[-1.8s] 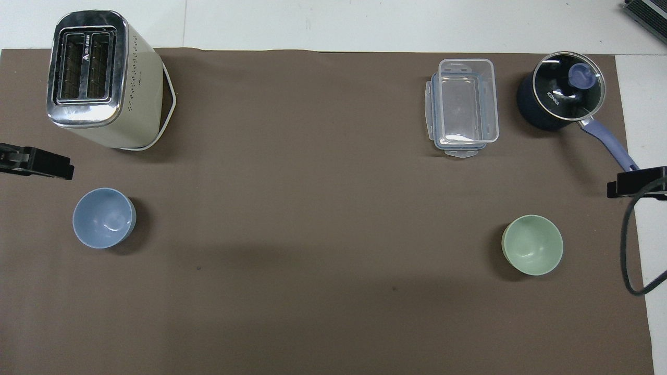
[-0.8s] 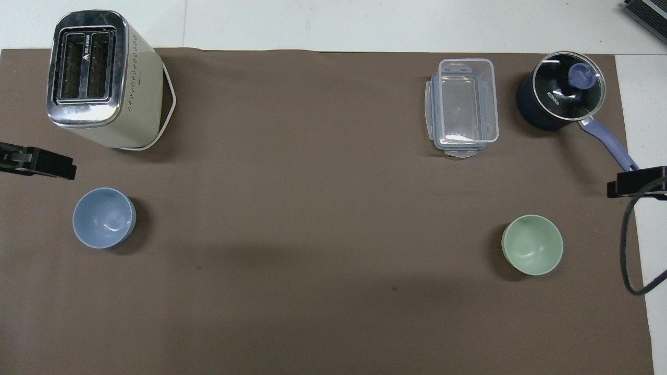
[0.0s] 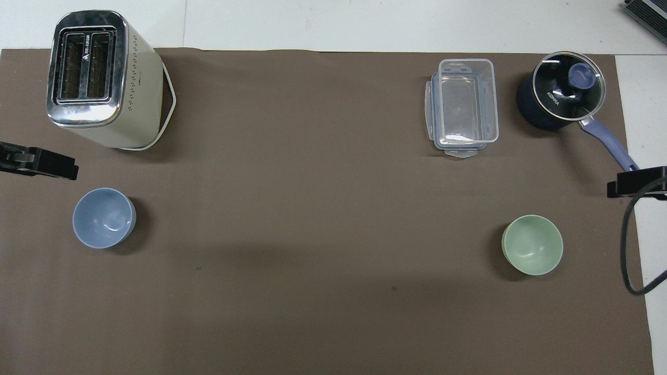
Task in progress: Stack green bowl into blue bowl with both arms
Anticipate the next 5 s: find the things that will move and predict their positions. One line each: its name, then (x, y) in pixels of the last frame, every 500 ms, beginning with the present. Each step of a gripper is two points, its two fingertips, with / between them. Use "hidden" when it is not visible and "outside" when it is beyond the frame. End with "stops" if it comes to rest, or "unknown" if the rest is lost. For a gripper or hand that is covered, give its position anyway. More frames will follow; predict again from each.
robot's left gripper: (69, 171)/(8, 165) (70, 171)/(9, 165) (71, 171)/(10, 165) (71, 171)/(11, 165) (72, 171)/(12, 165) (73, 172)/(12, 165) (72, 174)/(12, 168) (70, 174)/(9, 168) (70, 176)/(9, 170) (49, 191)/outside (46, 205)/outside

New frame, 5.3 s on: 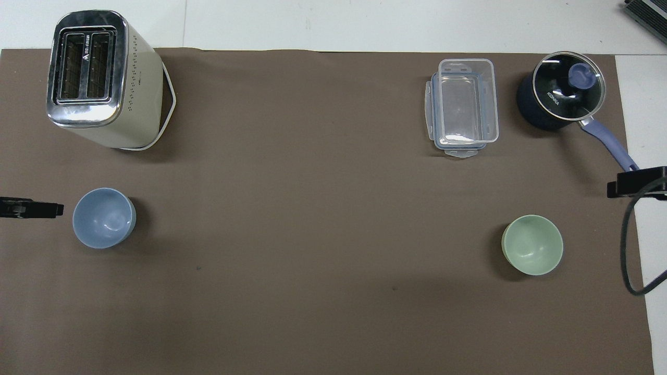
blue bowl: (104, 218) (104, 218) (104, 218) (104, 218) (105, 218) (108, 216) (124, 212) (218, 226) (301, 238) (318, 236) (320, 235)
robot's left gripper: (54, 209)/(11, 206) (78, 210)/(38, 209) (96, 217)/(59, 216) (94, 216)/(64, 215) (94, 217)/(80, 217) (85, 215)/(83, 215) (115, 206)/(113, 206) (225, 221)/(222, 221) (284, 235)/(282, 235) (294, 232)/(290, 233) (301, 223)/(267, 226)
robot's right gripper: outside/(613, 189) outside/(613, 189) outside/(613, 189) outside/(613, 189) outside/(613, 189) outside/(613, 189) outside/(613, 189) outside/(613, 189) outside/(613, 189) outside/(615, 189) (663, 200)/(603, 195)

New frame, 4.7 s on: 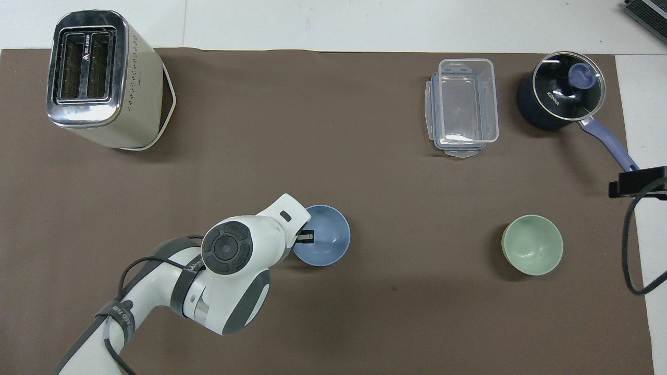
green bowl: (533, 245) (533, 245) (533, 245) (533, 245) (533, 245) (535, 245) (521, 239) (455, 231) (377, 226) (325, 221) (317, 225)
robot's left gripper: (300, 231)/(283, 232) (278, 202)/(237, 206) (176, 166)/(125, 166) (82, 162)/(22, 160) (61, 159)/(0, 155) (56, 156)/outside (60, 165)/outside stops
robot's right gripper: outside/(612, 191) (633, 200)/(579, 199) (602, 205)/(560, 211) (576, 232)/(539, 238) (578, 243)/(548, 248) (559, 245)/(555, 245) (563, 229)/(561, 230) (486, 226)/(484, 227) (413, 227)/(411, 227) (359, 220)/(357, 220) (345, 226)/(343, 226)

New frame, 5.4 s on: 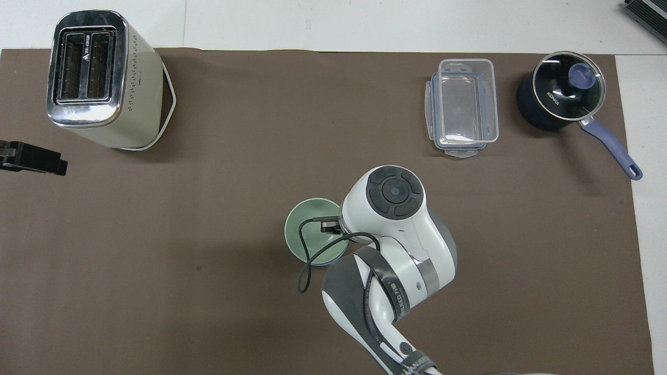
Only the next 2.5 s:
robot's right gripper: (351, 231)/(348, 231) (352, 233)/(350, 233) (364, 227)/(340, 227) (466, 174)/(420, 172) (571, 184)/(518, 173) (644, 199)/(588, 189)

